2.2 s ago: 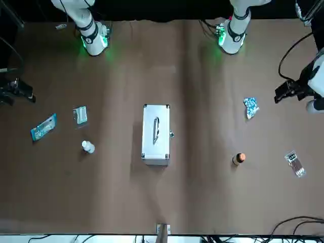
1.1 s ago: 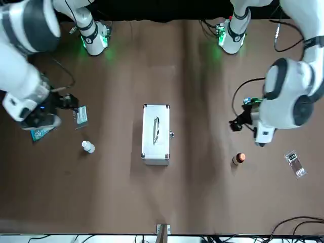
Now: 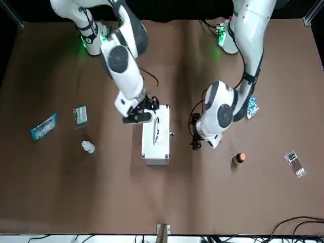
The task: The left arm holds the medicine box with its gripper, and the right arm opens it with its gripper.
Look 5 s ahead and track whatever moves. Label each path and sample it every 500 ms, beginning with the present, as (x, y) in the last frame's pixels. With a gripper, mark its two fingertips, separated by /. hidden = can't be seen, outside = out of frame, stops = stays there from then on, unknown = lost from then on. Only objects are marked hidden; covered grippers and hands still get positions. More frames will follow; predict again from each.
left gripper: (158, 108)/(153, 111) (167, 115)/(161, 116) (165, 121)/(157, 122) (162, 124)/(154, 125) (160, 126)/(153, 127) (158, 127)/(154, 127) (158, 126)/(155, 127) (158, 126)/(155, 127) (155, 124)/(154, 126) (153, 123)/(152, 125) (145, 122)/(145, 125)
right gripper: (192, 145)/(195, 149) (181, 146)/(184, 150) (175, 144)/(177, 148) (172, 141)/(174, 145) stops

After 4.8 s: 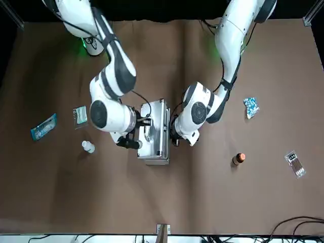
silver medicine box: (154, 133) (153, 132) (150, 131) stops
left gripper: (151, 122)/(151, 125) (137, 122)/(137, 126) (130, 123)/(130, 127) (126, 126)/(126, 130) (124, 128)/(124, 132) (119, 131)/(119, 134) (100, 133)/(100, 136) (62, 119)/(61, 123) (39, 99)/(39, 104) (38, 96)/(37, 100) (32, 101)/(31, 105)
right gripper: (172, 141)/(175, 146) (172, 141)/(175, 146) (172, 141)/(175, 146) (172, 141)/(175, 146) (172, 141)/(175, 145) (172, 142)/(175, 146) (183, 139)/(185, 144) (206, 137)/(209, 141) (235, 130)/(238, 135) (257, 117)/(259, 122) (265, 107)/(266, 113)

